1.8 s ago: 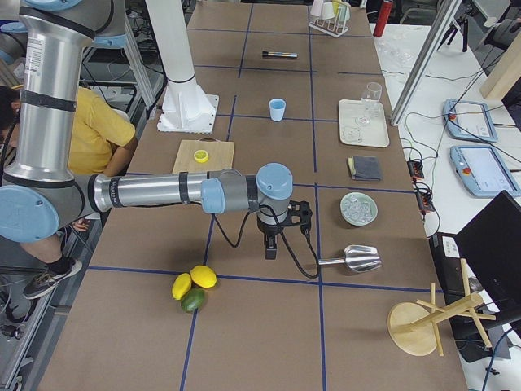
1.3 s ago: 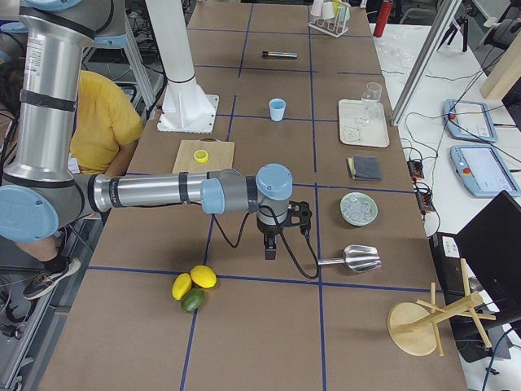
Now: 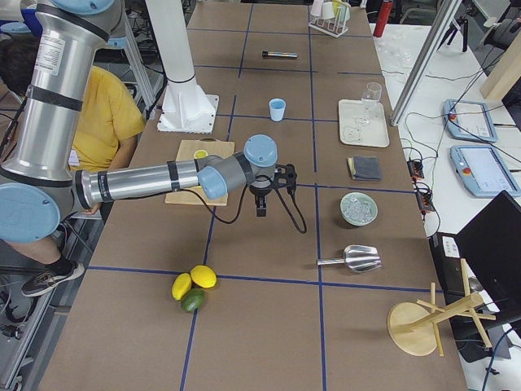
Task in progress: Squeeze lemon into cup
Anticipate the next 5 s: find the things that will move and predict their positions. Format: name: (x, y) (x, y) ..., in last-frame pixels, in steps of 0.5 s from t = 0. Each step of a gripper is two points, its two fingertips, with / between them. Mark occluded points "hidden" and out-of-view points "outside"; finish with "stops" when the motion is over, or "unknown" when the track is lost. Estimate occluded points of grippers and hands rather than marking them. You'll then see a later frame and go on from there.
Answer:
yellow lemon slice: (201, 154) (201, 154) (201, 154) (201, 154) (202, 154) (202, 154) (202, 154) (203, 154) (203, 153) (210, 144) (222, 132)
robot's right gripper: (258, 185)/(259, 209) (242, 165)/(241, 185) (223, 148)/(220, 167) (206, 142)/(202, 159) (205, 144)/(201, 161) (204, 146)/(201, 161) (204, 149)/(201, 162) (204, 150)/(202, 160) (204, 150)/(201, 159) (207, 143)/(205, 152) (228, 125)/(225, 135)

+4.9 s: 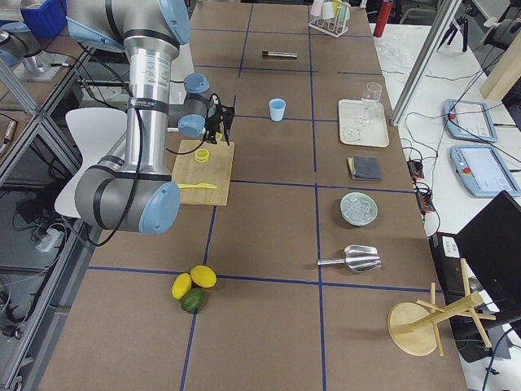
yellow lemon slice: (217, 136) (244, 116) (270, 95) (278, 94) hidden hidden hidden hidden hidden hidden hidden
robot's left gripper: outside outside outside outside outside outside outside outside (294, 13)/(291, 18) (287, 26)/(285, 31) (288, 38)/(287, 44)
robot's right gripper: (223, 130)/(220, 139) (254, 103)/(250, 111) (275, 89)/(271, 97) (280, 92)/(276, 99) (280, 96)/(276, 104) (280, 98)/(275, 107) (279, 96)/(273, 108) (280, 110)/(276, 124) (280, 143)/(279, 159) (274, 166)/(275, 183) (271, 175)/(272, 193)

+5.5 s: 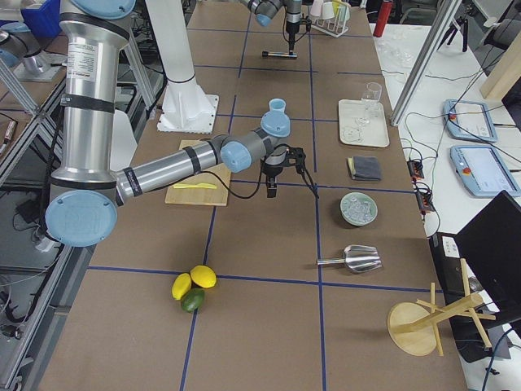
metal muddler with black tip: (280, 55) (280, 55) (280, 55) (280, 54) (280, 53) (283, 55) (288, 58) (291, 62) (291, 70) (290, 75) (289, 79)
robot's left gripper: (291, 47)/(290, 54) (290, 50)/(290, 56) (290, 52)/(290, 56) (290, 53)/(289, 57) (290, 53)/(290, 56) (294, 50)/(293, 52) (305, 50)/(303, 52) (304, 60)/(301, 63) (305, 61)/(302, 64) (301, 65)/(297, 67) (297, 69)/(294, 71)
robot's right gripper: (269, 177)/(270, 196) (269, 177)/(270, 196) (269, 175)/(270, 194) (269, 173)/(270, 193) (269, 172)/(270, 192) (269, 171)/(270, 190) (269, 171)/(270, 190) (269, 171)/(271, 190) (270, 169)/(271, 189) stops

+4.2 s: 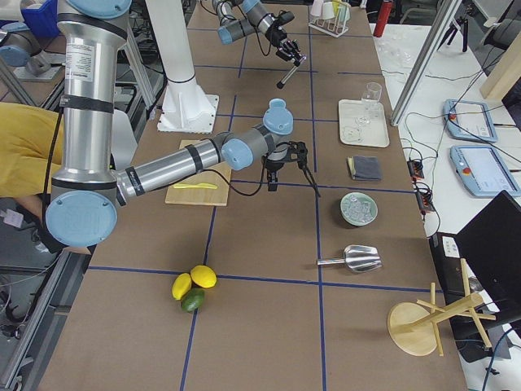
metal muddler with black tip: (291, 72) (290, 77) (289, 81) (288, 85) (287, 89) (285, 94) (284, 94) (283, 90) (285, 83) (291, 73) (289, 65)
robot's left gripper: (303, 63)/(300, 65) (299, 67)/(296, 69) (296, 70)/(293, 72) (298, 73)/(295, 76) (294, 80)/(291, 82) (293, 85)/(290, 88) (292, 87)/(289, 89) (290, 86)/(287, 89) (296, 69)/(292, 72) (305, 63)/(302, 66) (298, 56)/(297, 58)

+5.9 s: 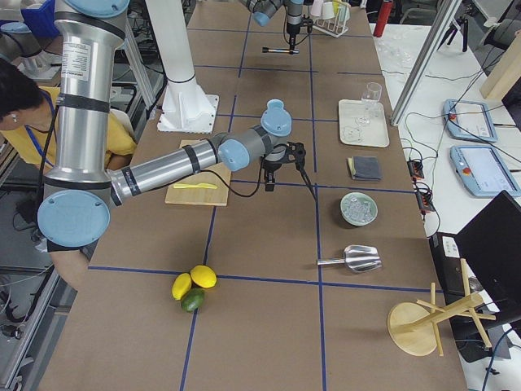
robot's left gripper: (291, 50)/(291, 53) (290, 51)/(290, 54) (290, 52)/(290, 55) (289, 52)/(289, 55) (289, 52)/(289, 55) (289, 52)/(289, 55) (290, 49)/(289, 56) (302, 29)/(301, 36) outside/(300, 3) outside outside
robot's right gripper: (268, 169)/(268, 189) (268, 169)/(268, 189) (268, 168)/(268, 188) (268, 168)/(268, 188) (268, 168)/(268, 188) (268, 168)/(268, 188) (267, 168)/(268, 188) (267, 171)/(267, 191) (272, 185)/(272, 208) (272, 205)/(275, 230) (268, 214)/(270, 240)

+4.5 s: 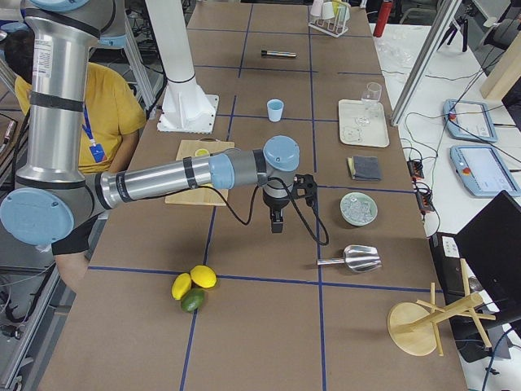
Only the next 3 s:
robot's right gripper: (273, 205)/(275, 230) (268, 213)/(270, 239) (260, 223)/(262, 249) (257, 229)/(259, 255) (254, 233)/(254, 260) stops

